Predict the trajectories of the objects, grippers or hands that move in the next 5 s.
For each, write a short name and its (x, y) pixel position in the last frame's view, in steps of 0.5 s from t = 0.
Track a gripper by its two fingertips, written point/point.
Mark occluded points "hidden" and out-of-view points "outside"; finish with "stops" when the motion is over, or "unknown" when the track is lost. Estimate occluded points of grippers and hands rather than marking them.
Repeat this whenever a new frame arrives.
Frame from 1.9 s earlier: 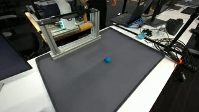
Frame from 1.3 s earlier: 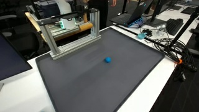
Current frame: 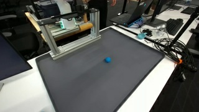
gripper: outside/(88, 0) (76, 1)/(88, 1) (76, 2)/(87, 3) (77, 3)/(88, 4) (78, 7)/(88, 7) (78, 9)/(89, 8) (80, 10)/(88, 10) (81, 10)/(88, 10) (80, 10)/(87, 10) (81, 10)/(87, 10) (82, 11)/(88, 10)

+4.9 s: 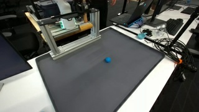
wooden roller: (86, 24) (93, 25) (100, 26) (105, 29) (106, 34) (106, 40) (107, 46) (108, 50) (109, 53) stops
gripper: (82, 10)/(87, 10) (86, 10)/(91, 9) (95, 6)/(101, 6) (100, 15)/(107, 14) (101, 17)/(108, 17) (102, 24)/(108, 23) (104, 32)/(109, 31) (106, 37)/(111, 35) (105, 40)/(111, 39) stops

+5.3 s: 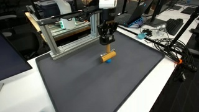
wooden roller: (108, 54) (108, 55) (108, 56) (107, 55) (109, 56) (107, 55) (104, 54) (104, 46) (106, 41) (110, 37) (108, 41)
gripper: (105, 42)/(111, 40) (106, 43)/(111, 41) (106, 43)/(111, 41) (105, 43)/(110, 41) (106, 44)/(112, 42) (105, 43)/(110, 41) (103, 44)/(108, 42) (101, 36)/(106, 34) (107, 20)/(110, 17) (110, 20)/(111, 18) (109, 26)/(109, 23)

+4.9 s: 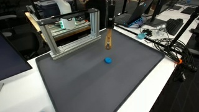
wooden roller: (109, 40) (107, 49) (109, 56) (109, 57) (108, 59) (108, 59) (109, 58) (109, 58) (110, 58) (111, 57) (113, 57)
gripper: (110, 25)/(110, 22) (109, 35)/(108, 32) (111, 43)/(110, 39) (111, 47)/(110, 42) (110, 47)/(109, 43) (110, 47)/(109, 43) (112, 46)/(110, 42) (111, 47)/(110, 43) (111, 47)/(109, 42) (114, 45)/(113, 41) (116, 46)/(114, 42)

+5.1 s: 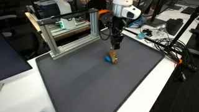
wooden roller: (113, 57) (117, 48) (120, 40) (115, 47) (112, 51) (110, 55) (109, 56) (107, 57) stops
gripper: (116, 46)/(114, 42) (122, 33)/(119, 29) (122, 25)/(121, 22) (115, 32)/(117, 29) (113, 35)/(116, 32) (111, 43)/(114, 40) (109, 45)/(112, 42) stops

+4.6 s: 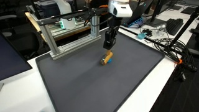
wooden roller: (107, 58) (107, 58) (106, 58) (106, 58) (105, 57) (103, 57) (102, 56) (102, 55) (107, 49) (113, 46) (115, 49)
gripper: (108, 46)/(111, 43) (109, 46)/(112, 43) (108, 46)/(111, 43) (107, 46)/(110, 43) (107, 46)/(110, 43) (106, 46)/(108, 43) (101, 46)/(104, 43) (102, 45)/(105, 42) (108, 34)/(112, 32) (113, 32)/(119, 31) (114, 35)/(121, 34)

